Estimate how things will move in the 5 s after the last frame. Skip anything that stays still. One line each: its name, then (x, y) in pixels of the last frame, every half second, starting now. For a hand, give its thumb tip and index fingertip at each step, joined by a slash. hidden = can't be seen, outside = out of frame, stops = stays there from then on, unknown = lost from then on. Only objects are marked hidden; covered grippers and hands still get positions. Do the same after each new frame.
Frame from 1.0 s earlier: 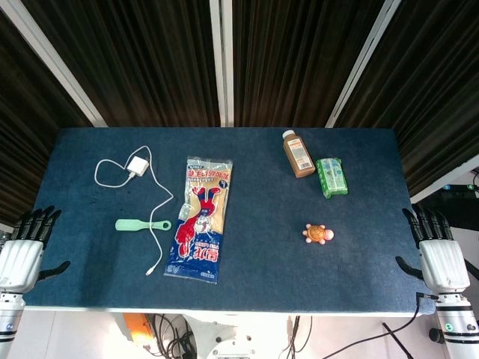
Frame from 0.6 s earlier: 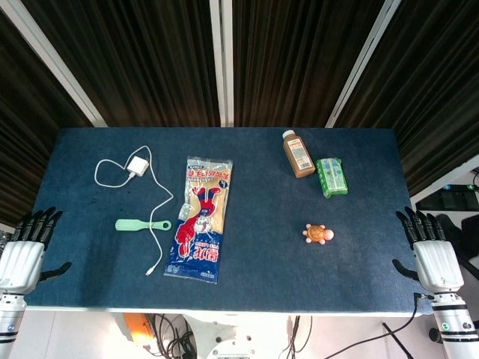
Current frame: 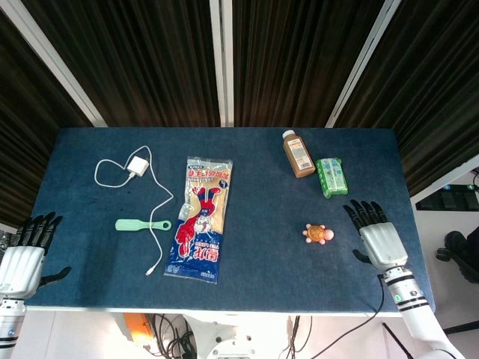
pink and orange toy turtle: (317, 234) (317, 234) (317, 234) (315, 233) (317, 235) (311, 223) (308, 217) (305, 216) (304, 216) (306, 219) (314, 229)
right robot hand: (353, 251)/(344, 206) (329, 248)/(314, 206) (321, 243)/(307, 210) (317, 239)/(310, 220) (318, 240)/(313, 224) (321, 243)/(311, 210) (318, 238)/(305, 198) (310, 230)/(299, 200) (307, 226)/(298, 204) (311, 230)/(301, 206) (323, 247)/(307, 209)

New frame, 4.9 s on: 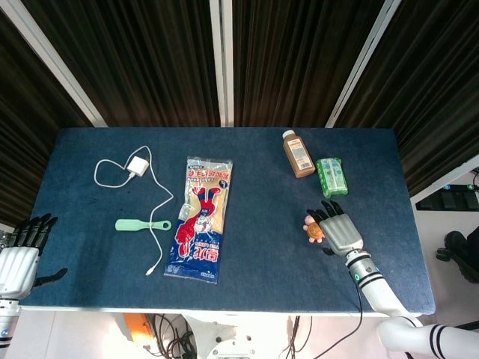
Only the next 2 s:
right robot hand: (323, 248)/(307, 210) (323, 243)/(308, 204) (314, 235)/(305, 215) (314, 233)/(307, 217) (328, 238)/(317, 198)

